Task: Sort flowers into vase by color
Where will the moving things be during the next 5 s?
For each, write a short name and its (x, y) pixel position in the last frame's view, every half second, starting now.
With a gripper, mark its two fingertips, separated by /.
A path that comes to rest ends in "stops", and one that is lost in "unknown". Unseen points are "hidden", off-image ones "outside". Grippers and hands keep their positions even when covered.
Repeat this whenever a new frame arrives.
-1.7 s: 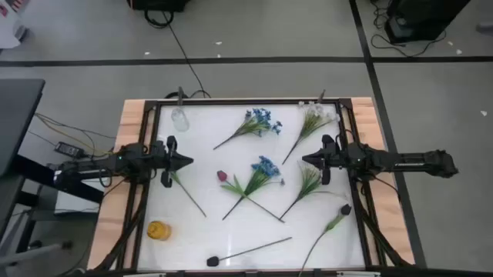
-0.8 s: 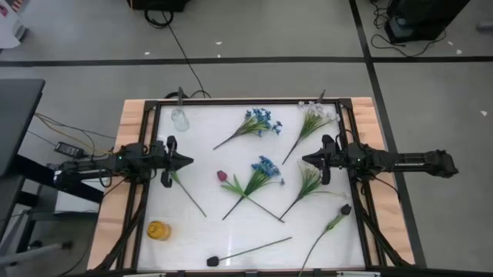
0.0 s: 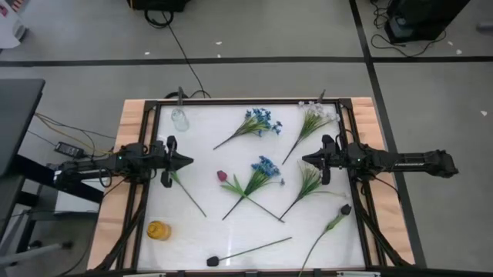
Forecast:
blue flower bunch: (253, 125) (253, 125) (253, 125) (253, 125) (253, 125) (253, 125) (253, 125) (252, 125) (250, 123) (253, 103) (258, 96)
robot's left gripper: (194, 161)/(194, 163) (194, 161)/(194, 163) (193, 158)/(193, 159) (193, 149)/(193, 149) (204, 147)/(204, 147) (217, 132)/(221, 135) (232, 122)/(238, 128) (237, 124)/(243, 131) (236, 130)/(239, 133) (239, 115)/(240, 116) (249, 103)/(249, 103)
robot's right gripper: (302, 158)/(302, 157) (302, 158)/(302, 157) (302, 158)/(302, 157) (309, 135)/(309, 134) (297, 144)/(297, 144) (282, 140)/(283, 140) (283, 138)/(283, 138) (283, 142)/(286, 141) (283, 145)/(286, 144) (281, 137)/(283, 135) (267, 112)/(272, 106)

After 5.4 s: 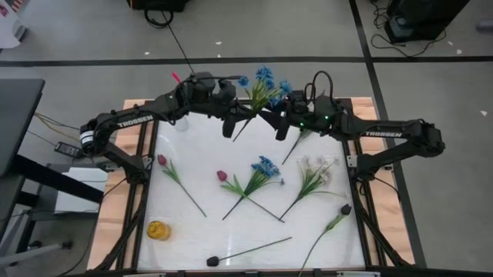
blue flower bunch: (262, 94) (261, 97) (250, 103) (254, 108) (233, 103) (213, 98) (192, 94) (174, 94) (157, 82) (159, 82) (165, 88)
robot's left gripper: (255, 114)/(255, 115) (254, 116)/(255, 119) (253, 119)/(254, 126) (254, 121)/(254, 122) (246, 104)/(246, 104) (226, 96)/(226, 97) (203, 102)/(203, 102) (186, 102)/(187, 102) (167, 88)/(167, 88) (169, 92)/(169, 92) (172, 97)/(173, 97)
robot's right gripper: (257, 111)/(260, 103) (258, 108)/(258, 107) (253, 112)/(253, 111) (256, 120)/(257, 116) (290, 109)/(292, 104) (306, 127)/(307, 122) stops

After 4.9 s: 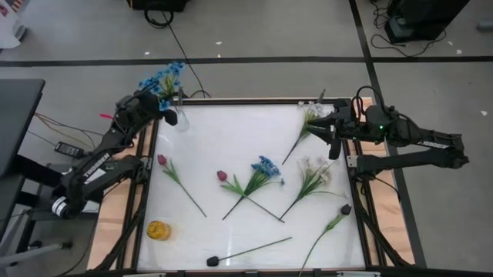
blue flower bunch: (164, 86) (169, 94) (175, 101) stops
robot's left gripper: (172, 95)/(172, 96) (170, 100)/(176, 102) (162, 111)/(173, 115) (157, 135)/(167, 138) (163, 131)/(169, 134) (190, 125)/(190, 131) (220, 133)/(219, 140) (238, 126)/(238, 133) (239, 143)/(238, 150) (240, 176)/(239, 183) (231, 182)/(231, 190)
robot's right gripper: (306, 129)/(307, 123) (306, 129)/(307, 123) (306, 129)/(307, 123) (306, 129)/(307, 123) (306, 129)/(307, 123) (306, 129)/(307, 123) (306, 129)/(307, 123) (306, 129)/(307, 123) (300, 118)/(300, 115) (282, 139)/(281, 137) (271, 204)/(273, 202)

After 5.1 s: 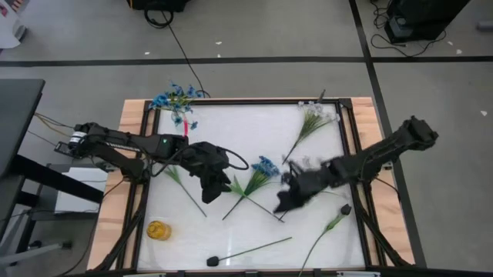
black tulip with leaves: (327, 232) (327, 232) (327, 232) (327, 232) (326, 232) (325, 232) (323, 230) (316, 224) (308, 205) (290, 180) (275, 158)
robot's left gripper: (230, 182)/(231, 189) (232, 180)/(234, 188) (232, 184)/(234, 192) (226, 191)/(226, 200) (224, 191)/(226, 199) (225, 191)/(226, 199) (226, 184)/(228, 192) (228, 174)/(231, 181) (235, 172)/(239, 178) (253, 166)/(254, 174) (264, 160)/(265, 168)
robot's right gripper: (274, 215)/(277, 214) (295, 247)/(300, 247) (319, 232)/(326, 233) (322, 236)/(329, 236) (324, 235)/(331, 235) (323, 234)/(330, 234) (322, 229)/(325, 229) (317, 227)/(317, 226) (311, 210)/(311, 210) (284, 185)/(285, 185) (271, 162)/(271, 162)

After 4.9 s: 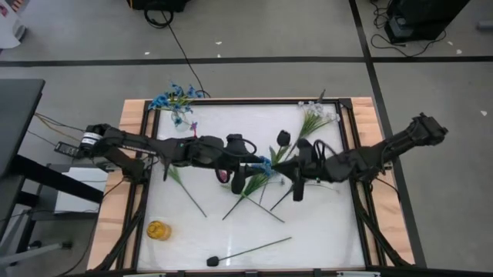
black tulip with leaves: (275, 159) (273, 152) (273, 150) (274, 143) (274, 142) (260, 138) (219, 122) (185, 116) (139, 89) (118, 77) (146, 74)
robot's left gripper: (263, 160)/(264, 169) (267, 153)/(268, 161) (267, 158)/(267, 165) (269, 152)/(270, 159) (270, 158)/(270, 158) (257, 147)/(257, 147) (219, 129)/(219, 129) (190, 127)/(190, 127) (143, 94)/(143, 94) (126, 85)/(126, 85) (149, 76)/(149, 76)
robot's right gripper: (271, 166)/(271, 166) (269, 159)/(269, 159) (269, 152)/(269, 151) (269, 152)/(269, 151) (269, 152)/(269, 151) (290, 161)/(290, 154) (304, 156)/(304, 147) (304, 155)/(304, 147) (302, 156)/(302, 148) (295, 153)/(296, 145) (294, 153)/(295, 146)

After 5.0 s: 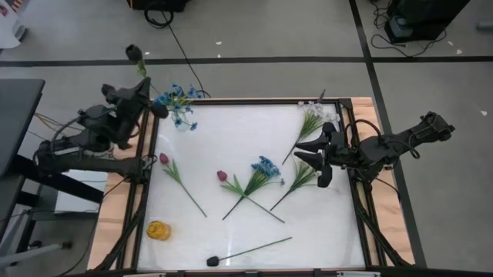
black tulip with leaves: (146, 74) (151, 63) (159, 55) (168, 71) (167, 72) (171, 78) (169, 77) stops
robot's left gripper: (149, 76)/(149, 76) (154, 65)/(154, 65) (161, 62)/(161, 62) (171, 84)/(171, 84) (169, 80)/(169, 80) (171, 87)/(172, 88) (167, 91)/(173, 94) (163, 94)/(169, 96) (154, 88)/(164, 89) (157, 88)/(171, 87) (176, 86)/(191, 87)

